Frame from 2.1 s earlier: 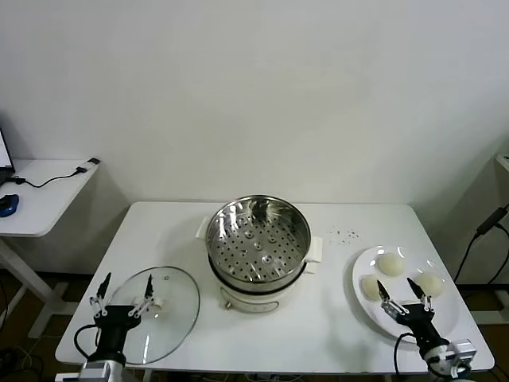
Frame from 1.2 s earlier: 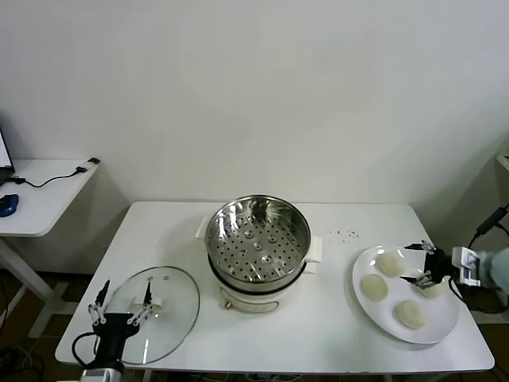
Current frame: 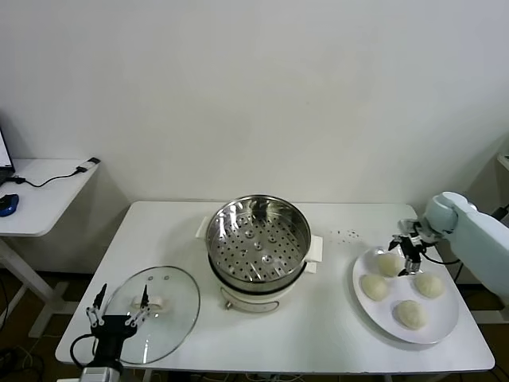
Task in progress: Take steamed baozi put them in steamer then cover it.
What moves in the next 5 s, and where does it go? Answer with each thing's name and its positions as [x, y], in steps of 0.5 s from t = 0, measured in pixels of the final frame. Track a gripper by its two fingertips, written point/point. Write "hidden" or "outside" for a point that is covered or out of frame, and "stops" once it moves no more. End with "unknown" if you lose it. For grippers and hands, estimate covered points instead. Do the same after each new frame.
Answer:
white baozi: [391, 264] [389, 264] [387, 257] [377, 236] [329, 195] [277, 196] [262, 216] [258, 222] stops
robot's left gripper: [108, 283]/[146, 285] [108, 286]/[146, 287] [108, 285]/[147, 286] [109, 287]/[147, 288] [109, 289]/[147, 291] [111, 290]/[149, 291] [110, 292]/[148, 294] [110, 295]/[148, 297] stops
robot's right gripper: [388, 252]/[396, 277] [388, 255]/[397, 278] [389, 252]/[398, 274] [366, 215]/[380, 235] [304, 183]/[325, 198] [256, 198]/[282, 204] [247, 218]/[272, 222] [245, 222]/[273, 226] [255, 202]/[283, 212] [327, 191]/[343, 218] [373, 240]/[381, 268]

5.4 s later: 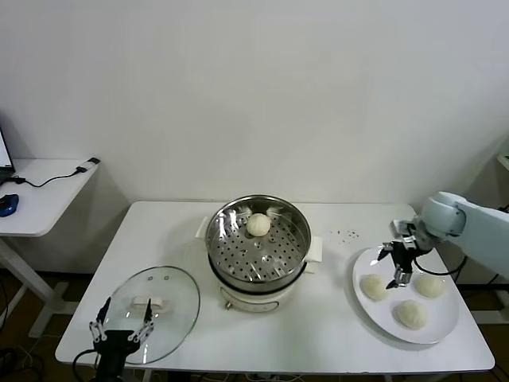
white baozi: [374, 287] [374, 287] [374, 287] [375, 260] [330, 228] [272, 216] [239, 232] [235, 245] [233, 250] stops
robot's left gripper: [112, 297]/[150, 298] [110, 300]/[148, 301] [110, 301]/[148, 301] [113, 300]/[151, 301] [118, 297]/[156, 299] stops
robot's right gripper: [381, 265]/[387, 293] [375, 275]/[381, 302] [374, 277]/[378, 300] [373, 241]/[377, 263] [328, 185]/[330, 207] [261, 195]/[264, 217] [239, 230]/[244, 251] [235, 239]/[240, 264] [251, 225]/[257, 251] [323, 220]/[332, 249] [378, 260]/[387, 290]

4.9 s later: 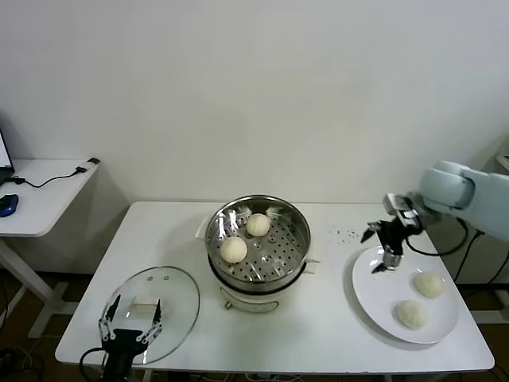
white baozi: [411, 314] [411, 314] [411, 314] [401, 289] [390, 264] [345, 248] [291, 234] [267, 254] [260, 266] stops
robot's left gripper: [122, 295]/[159, 299] [119, 298]/[158, 302] [120, 300]/[158, 305] [121, 300]/[159, 305] [122, 299]/[159, 303] [122, 301]/[160, 305] [125, 302]/[163, 306] [123, 305]/[160, 309] stops
robot's right gripper: [370, 251]/[379, 280] [401, 284]/[409, 315] [409, 298]/[417, 328] [408, 301]/[415, 326] [386, 256]/[400, 279] [328, 200]/[351, 215] [272, 224]/[299, 230] [251, 259]/[278, 258] [244, 268]/[277, 267] [255, 239]/[287, 244] [319, 197]/[337, 222]

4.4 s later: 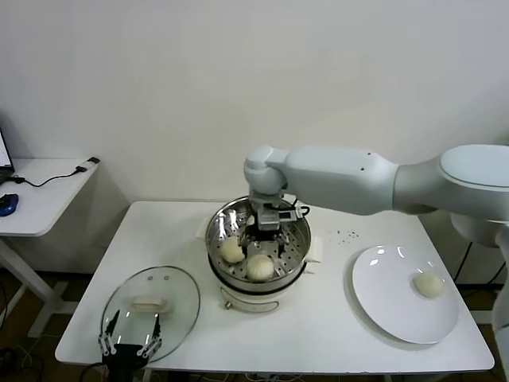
white baozi: [429, 284] [429, 284] [429, 284] [429, 284] [429, 284] [428, 283] [409, 260] [355, 226] [302, 199] [283, 221] [283, 240]
robot's left gripper: [121, 309]/[159, 313] [123, 306]/[160, 310] [125, 307]/[163, 311] [125, 309]/[162, 313] [125, 309]/[162, 313] [126, 310]/[163, 314] [129, 308]/[166, 313] [139, 302]/[176, 308] [145, 296]/[182, 302] stops
robot's right gripper: [249, 252]/[281, 254] [296, 201]/[320, 221] [378, 221]/[388, 248] [416, 258]/[425, 285] [425, 270]/[434, 297] [425, 273]/[433, 296] [407, 251]/[411, 272] [348, 193]/[350, 214] [301, 193]/[305, 214] [284, 218]/[289, 239] [284, 230]/[290, 253]

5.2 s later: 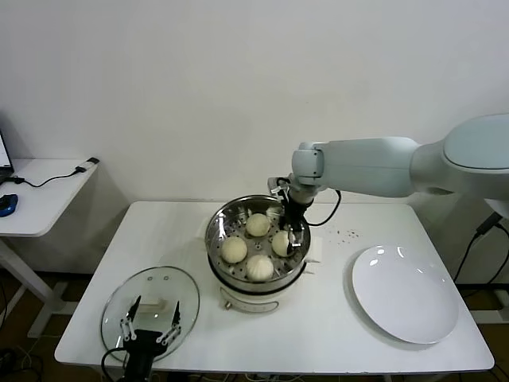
glass lid with white handle: [150, 315] [150, 315] [150, 315] [150, 315] [150, 315] [150, 315] [150, 315] [150, 314] [151, 312] [147, 308] [127, 286]
robot's left gripper: [142, 296]/[178, 301] [146, 293]/[183, 298] [137, 289]/[175, 294] [127, 282]/[165, 288] [123, 275]/[152, 291] [137, 288]/[147, 311] [143, 284]/[148, 305] [145, 276]/[150, 295] [147, 277]/[151, 287] [147, 278]/[148, 280] [126, 257]/[127, 259]
robot's right gripper: [284, 229]/[290, 254] [289, 212]/[295, 238] [289, 182]/[283, 211] [315, 181]/[297, 202] [356, 204]/[332, 215] [385, 227]/[359, 233] [394, 241]/[367, 246] [397, 247]/[370, 252] [395, 251]/[368, 257] [396, 253]/[370, 259] [399, 250]/[372, 256]

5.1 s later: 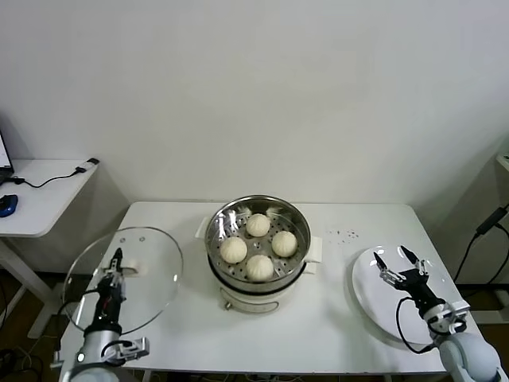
glass lid with white handle: [122, 281] [146, 252] [200, 242] [254, 232] [260, 237] stops
robot's left gripper: [121, 250]/[122, 251] [140, 219]/[141, 221] [196, 201]/[197, 203] [248, 198]/[248, 200] [261, 204]/[261, 206] [256, 205]/[256, 208] [256, 208]/[256, 210] [254, 206]/[254, 215] [248, 203]/[252, 225] [223, 204]/[234, 227] [171, 224]/[198, 242]

